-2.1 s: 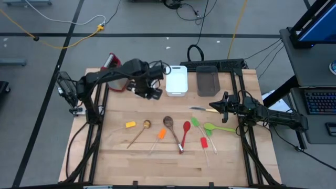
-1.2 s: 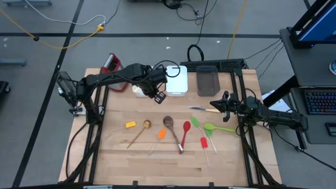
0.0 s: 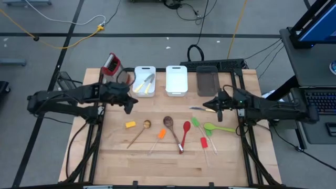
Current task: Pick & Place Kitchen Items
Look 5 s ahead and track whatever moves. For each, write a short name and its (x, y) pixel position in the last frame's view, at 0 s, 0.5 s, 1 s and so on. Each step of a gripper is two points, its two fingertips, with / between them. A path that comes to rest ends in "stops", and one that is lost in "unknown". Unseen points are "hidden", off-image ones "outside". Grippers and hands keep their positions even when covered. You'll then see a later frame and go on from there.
robot's left gripper: (138, 101)/(138, 101) (132, 101)/(132, 101) (130, 105)/(130, 105) (130, 104)/(131, 104) (130, 102)/(130, 103) (130, 106)/(130, 107) stops
robot's right gripper: (203, 104)/(203, 104) (200, 106)/(200, 106) (204, 111)/(204, 111) (208, 111)/(208, 110) (208, 112)/(209, 109) (209, 114)/(211, 109) (210, 113)/(212, 108) (209, 113)/(211, 108) (209, 114)/(210, 110) (210, 113)/(210, 112) (208, 111)/(209, 110)

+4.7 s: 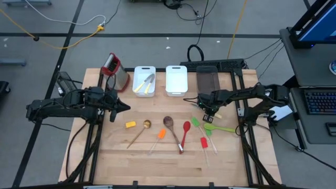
knife with cream handle: (206, 111) (206, 109) (193, 108) (184, 101) (181, 98) (177, 102) (174, 104) stops
robot's left gripper: (131, 108)/(131, 108) (131, 107)/(131, 108) (132, 106)/(132, 107) (135, 99)/(135, 100) (152, 105)/(152, 105) (163, 111)/(163, 111) (172, 110)/(172, 111) (172, 107)/(173, 111) (172, 108)/(173, 114) stops
robot's right gripper: (210, 113)/(210, 112) (207, 111)/(208, 110) (197, 113)/(197, 112) (184, 105)/(184, 104) (183, 102)/(182, 101) (178, 106)/(178, 105) (173, 108)/(173, 107) (173, 108)/(173, 107) (173, 106)/(173, 105) stops

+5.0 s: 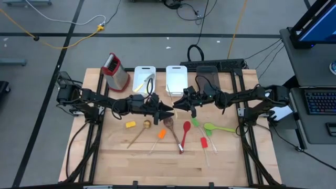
knife with cream handle: (172, 102) (172, 103) (171, 104) (171, 105) (171, 105) (171, 105) (170, 108) (166, 104) (152, 85) (146, 86) (142, 86)
robot's left gripper: (174, 109)/(175, 114) (174, 107)/(175, 111) (176, 108)/(177, 113) (176, 108)/(177, 111) (176, 111)/(176, 112) (175, 114)/(176, 115) (173, 116)/(174, 117) (168, 112)/(169, 113) (155, 91)/(156, 91) (135, 88)/(136, 88) (136, 94)/(138, 95)
robot's right gripper: (173, 105)/(172, 104) (172, 106)/(172, 105) (171, 106)/(171, 105) (171, 106)/(171, 105) (171, 107)/(171, 106) (171, 107)/(171, 105) (171, 107)/(171, 103) (173, 105)/(174, 102) (175, 102)/(175, 102) (177, 97)/(177, 97) (177, 98)/(177, 98)

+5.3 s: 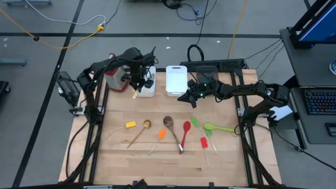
robot's left gripper: (136, 92)/(138, 93) (140, 92)/(142, 92) (140, 91)/(142, 91) (137, 97)/(139, 97) (136, 96)/(139, 96) (135, 94)/(139, 94) (130, 89)/(134, 89) (138, 85)/(138, 85) (139, 101)/(139, 101) (134, 112)/(134, 112) (135, 117)/(135, 117)
robot's right gripper: (177, 99)/(177, 99) (177, 101)/(177, 101) (177, 100)/(177, 100) (177, 100)/(177, 100) (177, 100)/(177, 100) (177, 100)/(177, 100) (178, 100)/(178, 100) (178, 97)/(178, 97) (177, 96)/(177, 96) (181, 106)/(181, 106) (192, 110)/(192, 110)

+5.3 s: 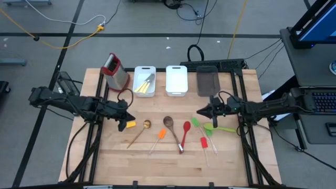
robot's left gripper: (135, 119)/(135, 119) (127, 124)/(127, 124) (124, 123)/(125, 125) (122, 124)/(125, 129) (125, 123)/(128, 129) (123, 126)/(127, 131) (110, 128)/(114, 134) stops

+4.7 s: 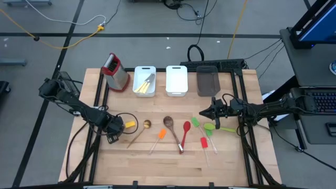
yellow spatula with clear handle: (122, 126) (122, 125) (122, 123) (122, 122) (130, 114) stops
robot's left gripper: (111, 129)/(112, 133) (113, 129)/(115, 133) (114, 129)/(116, 131) (117, 127)/(119, 129) (131, 116)/(134, 117) (126, 118)/(129, 119) (125, 118)/(128, 120) (124, 120)/(127, 122) (127, 120)/(130, 123) (126, 119)/(131, 123) (128, 117)/(132, 122)

